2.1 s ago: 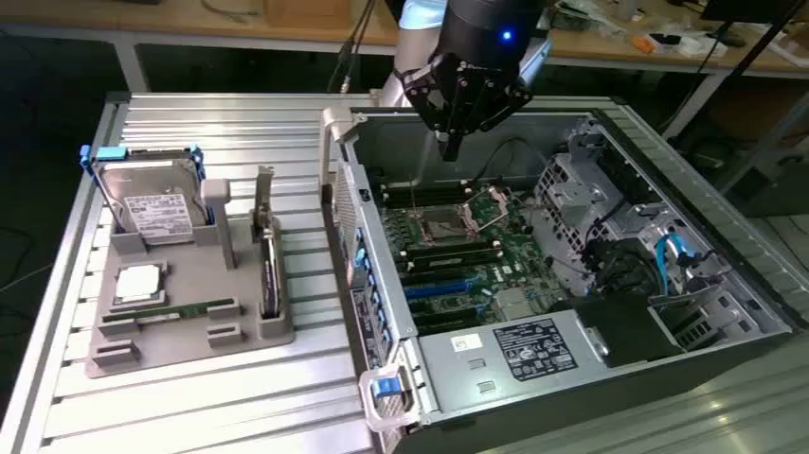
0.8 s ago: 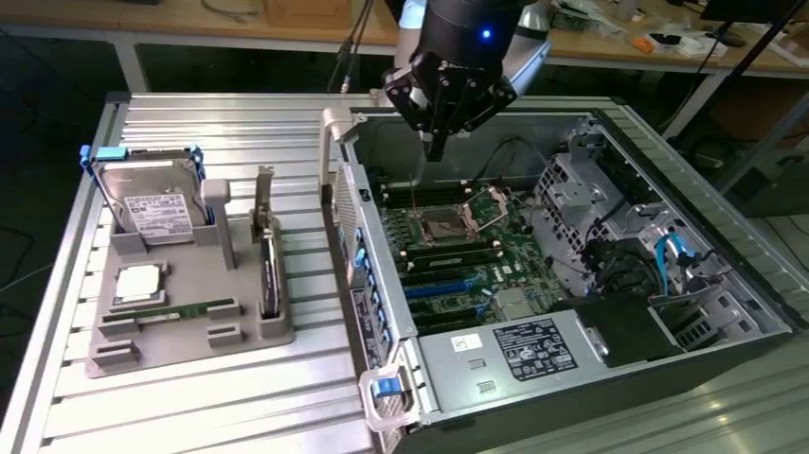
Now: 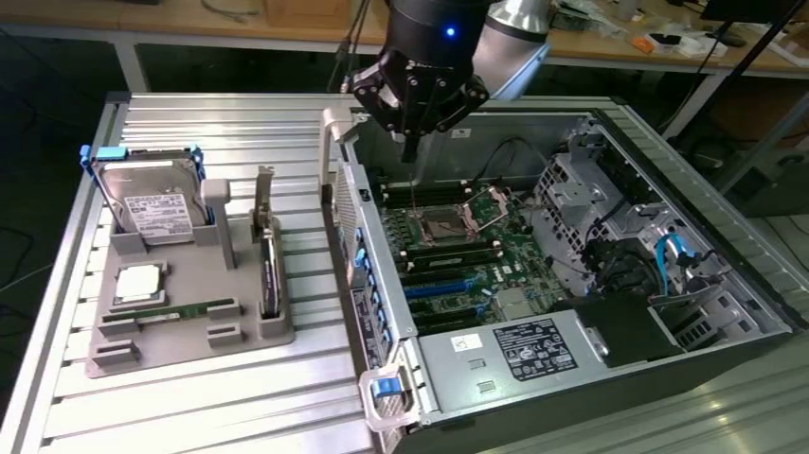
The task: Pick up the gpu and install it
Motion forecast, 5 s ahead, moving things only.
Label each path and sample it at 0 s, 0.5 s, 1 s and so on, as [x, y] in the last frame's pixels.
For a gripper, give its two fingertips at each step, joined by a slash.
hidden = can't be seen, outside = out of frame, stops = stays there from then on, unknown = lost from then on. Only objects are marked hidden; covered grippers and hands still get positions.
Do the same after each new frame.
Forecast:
gripper: [406, 152]/[405, 152] [384, 154]/[384, 154] [361, 155]/[361, 155] [337, 157]/[336, 157] [313, 158]/[312, 158] [289, 159]/[288, 159] [259, 161]/[258, 161] [235, 163]/[234, 163] stops

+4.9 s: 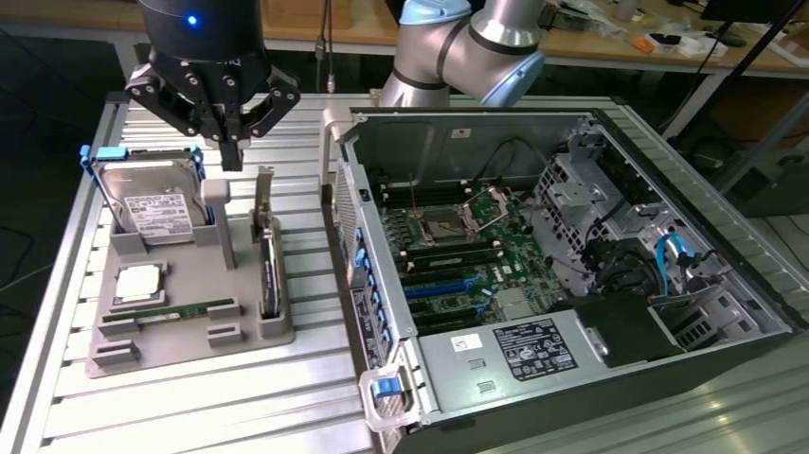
gripper: [234, 163]/[233, 163] [241, 163]/[226, 163] [257, 161]/[208, 162] [266, 158]/[198, 159] [270, 157]/[194, 159] [270, 155]/[194, 161] [270, 155]/[194, 162] [271, 162]/[196, 169] [272, 170]/[199, 178] [273, 182]/[200, 189] [276, 190]/[204, 198]

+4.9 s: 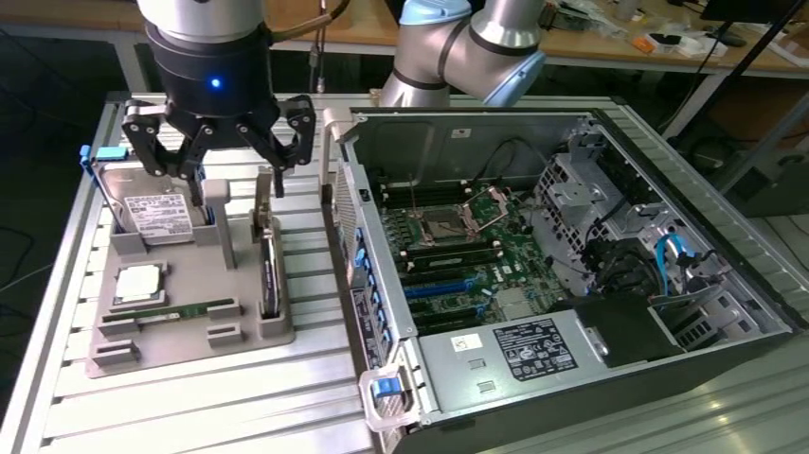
gripper: [275, 189]/[203, 197] [283, 197]/[213, 205] [289, 203]/[221, 211] [293, 211]/[226, 219] [294, 217]/[228, 226] [295, 223]/[230, 232] [295, 230]/[231, 239] [296, 235]/[233, 245] [296, 241]/[234, 250] [297, 246]/[236, 255] [297, 250]/[237, 260]

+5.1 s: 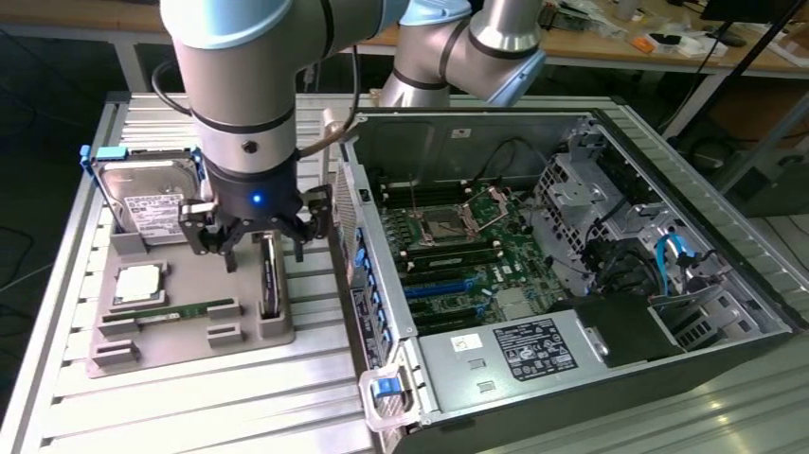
gripper: [297, 251]/[237, 261] [298, 256]/[238, 265] [298, 257]/[239, 267] [298, 257]/[239, 267] [295, 259]/[242, 267] [288, 261]/[251, 267] [281, 263]/[258, 267] stops

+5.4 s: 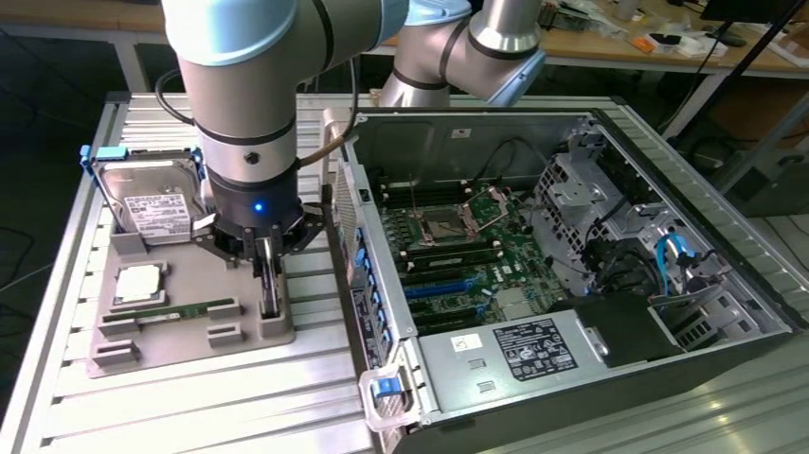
graphics card with metal bracket: [267, 256] [267, 253] [266, 250] [265, 247] [265, 243] [264, 237] [263, 233] [263, 231] [263, 228] [262, 223] [261, 214]
gripper: [277, 264]/[262, 266] [277, 261]/[261, 263] [276, 257]/[261, 260] [276, 254]/[260, 256] [275, 251]/[259, 253] [274, 244]/[258, 247] [274, 238]/[257, 241] [273, 234]/[257, 237] [273, 234]/[257, 237] [273, 233]/[256, 235] [272, 222]/[255, 225]

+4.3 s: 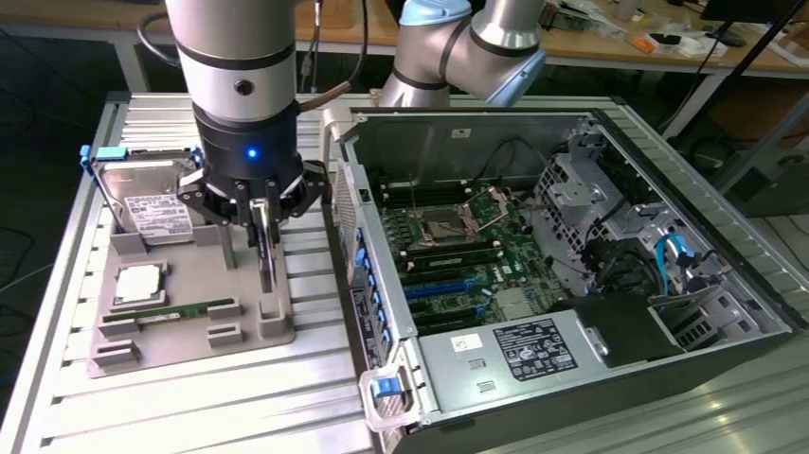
graphics card with metal bracket: [263, 227] [262, 218] [261, 209] [259, 200] [258, 189] [257, 177] [256, 163] [254, 151] [253, 140] [253, 135] [253, 129]
gripper: [273, 234]/[257, 237] [272, 226]/[255, 229] [271, 217]/[254, 219] [270, 209]/[252, 211] [269, 198]/[250, 200] [267, 185]/[248, 187] [266, 172]/[246, 174] [265, 161]/[244, 163] [263, 149]/[242, 151] [262, 138]/[241, 140] [261, 134]/[240, 135]

